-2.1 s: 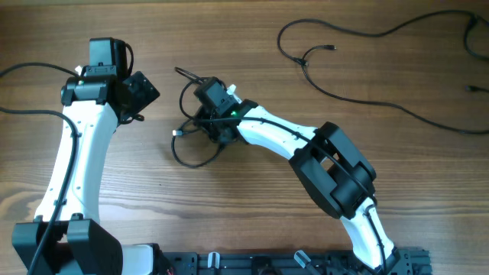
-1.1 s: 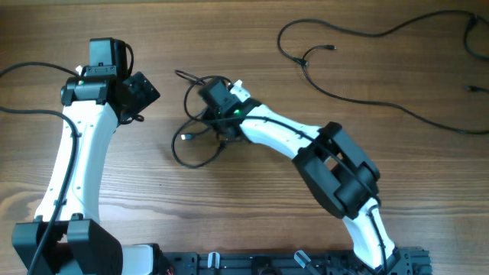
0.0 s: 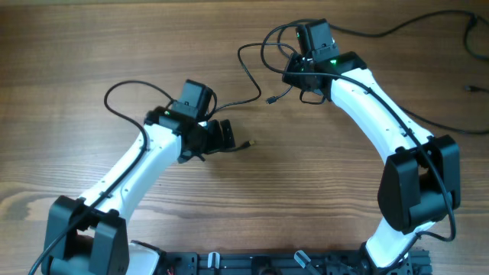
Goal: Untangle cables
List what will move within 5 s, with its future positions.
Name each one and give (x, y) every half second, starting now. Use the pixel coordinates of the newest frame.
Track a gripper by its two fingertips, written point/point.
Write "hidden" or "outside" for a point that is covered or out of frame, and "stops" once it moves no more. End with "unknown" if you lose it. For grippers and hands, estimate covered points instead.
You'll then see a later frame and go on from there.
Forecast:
short black USB cable: (256, 89) (256, 89) (256, 89) (256, 88) (255, 91) (258, 96) (267, 102) (307, 104) (354, 113) (381, 117) (403, 121)
robot's left gripper: (199, 151)/(233, 140) (216, 152)/(244, 130) (213, 166)/(227, 139) (213, 166)/(226, 142) (210, 172)/(220, 154) (215, 163)/(215, 163) (188, 173)/(188, 173) (201, 138)/(201, 138) (241, 146)/(242, 146) (257, 139)/(258, 139) (275, 141)/(275, 141)
robot's right gripper: (295, 75)/(295, 75) (295, 75)/(295, 75) (295, 75)/(295, 75) (294, 72)/(295, 73) (294, 71)/(294, 71) (294, 73)/(295, 73) (334, 85)/(334, 85) (399, 99)/(400, 99) (460, 118)/(460, 118) outside outside

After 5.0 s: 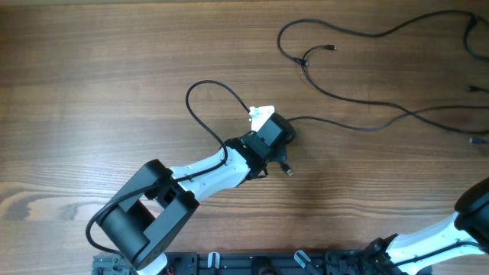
short black USB cable: (403, 121) (413, 127) (417, 134) (420, 139) stops
robot's left gripper: (275, 141)/(275, 141) (281, 136)/(281, 136) (285, 144)/(285, 144) (275, 148)/(283, 148) (267, 147)/(290, 148) (257, 142)/(290, 140) (257, 142)/(291, 141) (258, 142)/(291, 140) (260, 139)/(294, 137) (215, 123)/(250, 114) (180, 115)/(214, 100)
robot's right gripper: outside outside outside outside outside (480, 134)/outside (477, 150)/(482, 185) (472, 179)/(472, 209) (462, 175)/(465, 205) (401, 126)/(421, 157) (305, 79)/(340, 99)

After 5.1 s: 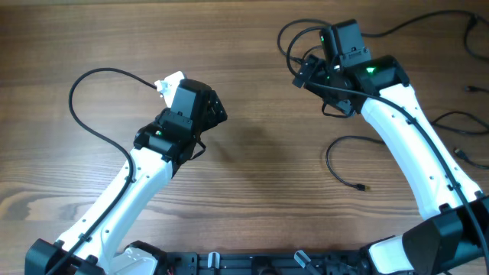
robot's left gripper: (179, 116)/(214, 101) (179, 116)/(214, 102) (176, 106)/(210, 90) (121, 121)/(151, 108) (114, 141)/(143, 131) (120, 152)/(151, 140) (126, 149)/(162, 142) stops
robot's right gripper: (302, 77)/(337, 97) (302, 74)/(336, 94) (302, 74)/(336, 94) (302, 73)/(336, 94) (302, 73)/(336, 94) (302, 73)/(336, 94) (302, 73)/(336, 94) (302, 73)/(336, 94) (301, 72)/(336, 93) (304, 63)/(335, 84) (331, 88)/(358, 107)

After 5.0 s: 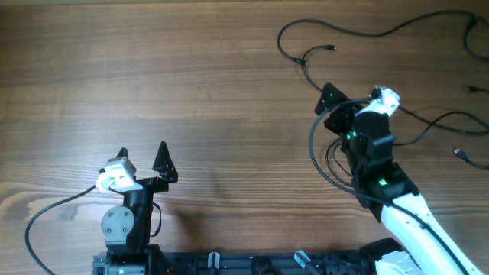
robot's right gripper: (329, 86)/(356, 105) (359, 99)/(386, 117) (349, 115)/(389, 123) (337, 130)/(381, 121) (340, 147)/(383, 137) (345, 144)/(389, 136) (350, 142)/(394, 138) stops

